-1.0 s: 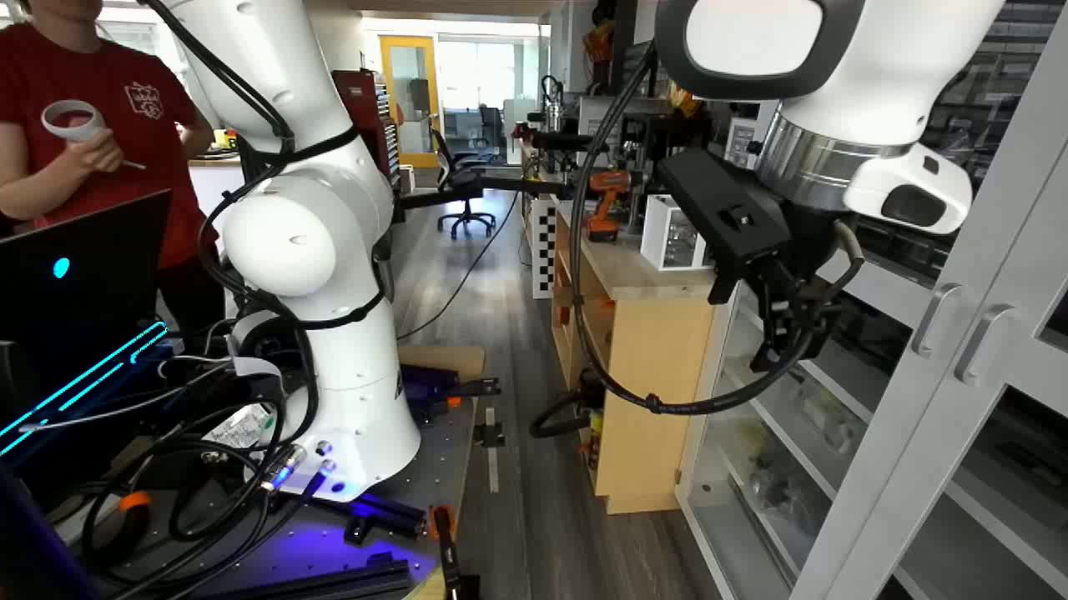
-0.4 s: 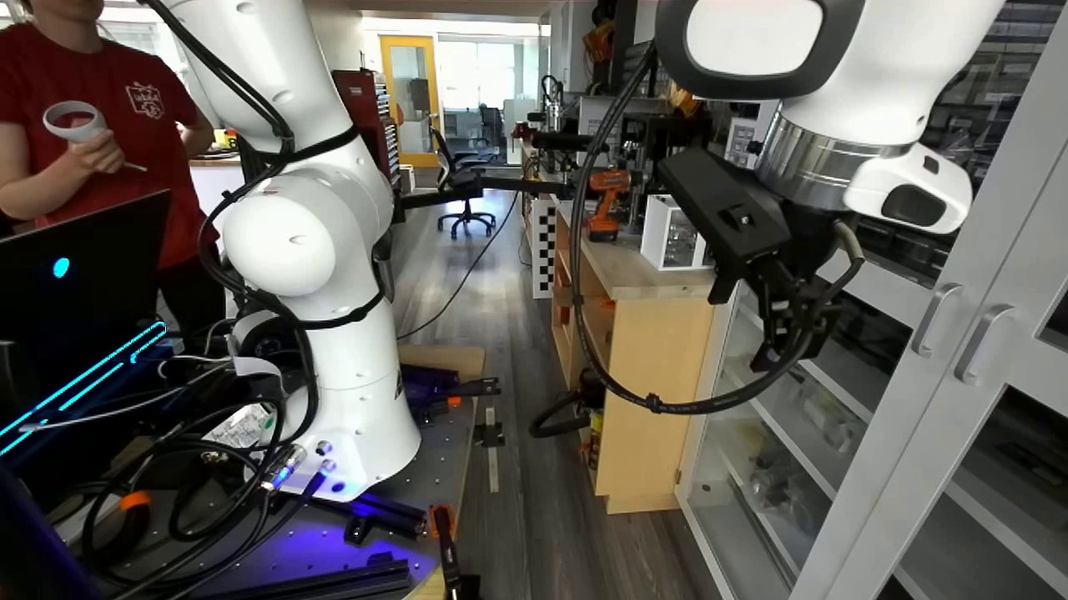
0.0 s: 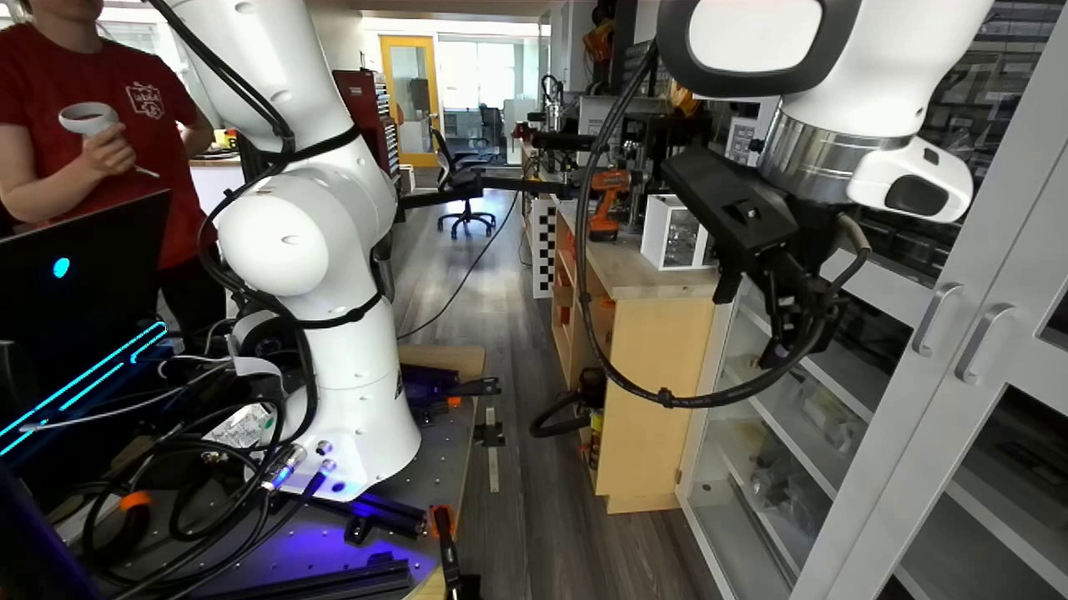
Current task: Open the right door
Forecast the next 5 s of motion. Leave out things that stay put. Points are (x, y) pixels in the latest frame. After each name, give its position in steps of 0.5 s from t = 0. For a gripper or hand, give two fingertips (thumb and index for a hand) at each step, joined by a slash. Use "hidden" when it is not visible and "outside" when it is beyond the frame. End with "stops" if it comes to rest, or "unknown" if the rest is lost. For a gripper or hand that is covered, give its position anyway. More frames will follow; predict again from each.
human hand holding controller: (98, 130)/(123, 127) (118, 129)/(142, 120) (130, 123)/(149, 112) (120, 109)/(143, 107) (115, 118)/(139, 113) (145, 127)/(167, 120) (175, 135)/(196, 127) (182, 128)/(202, 119) (143, 111)/(166, 105) (148, 115)/(170, 107) (158, 120)/(177, 112)
gripper: (769, 366)/(724, 307) (834, 362)/(772, 314) (881, 345)/(807, 307) (892, 330)/(816, 298) (891, 331)/(815, 299) (893, 336)/(820, 305) (906, 333)/(836, 303) (946, 331)/(872, 303) (956, 334)/(881, 306) (956, 342)/(881, 314) (972, 339)/(898, 312)

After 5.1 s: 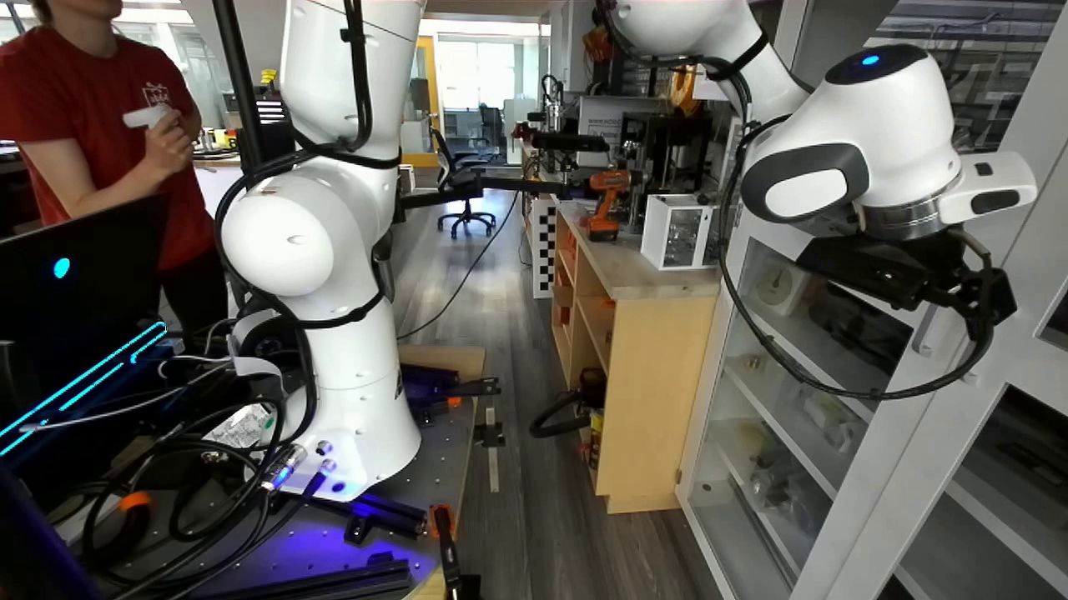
white glass-paneled cabinet door: (991, 417) (991, 417) (991, 417) (991, 417) (990, 417) (985, 415) (978, 410) (970, 408) (961, 405) (954, 405) (949, 405)
human hand holding controller: (160, 122)/(179, 113) (169, 130)/(189, 121) (162, 125)/(183, 118) (153, 114)/(176, 109) (132, 102)/(156, 98) (92, 99)/(118, 95) (53, 108)/(82, 103) (17, 115)/(48, 110) outside outside outside
gripper: (979, 336)/(904, 308) (1010, 337)/(931, 310) (1029, 352)/(956, 325) (1010, 352)/(978, 339) (989, 347)/(976, 341) (971, 349)/(959, 343) (945, 354)/(933, 347) (923, 359)/(911, 353) (897, 367)/(884, 361) (876, 376)/(863, 369) (881, 400)/(833, 371)

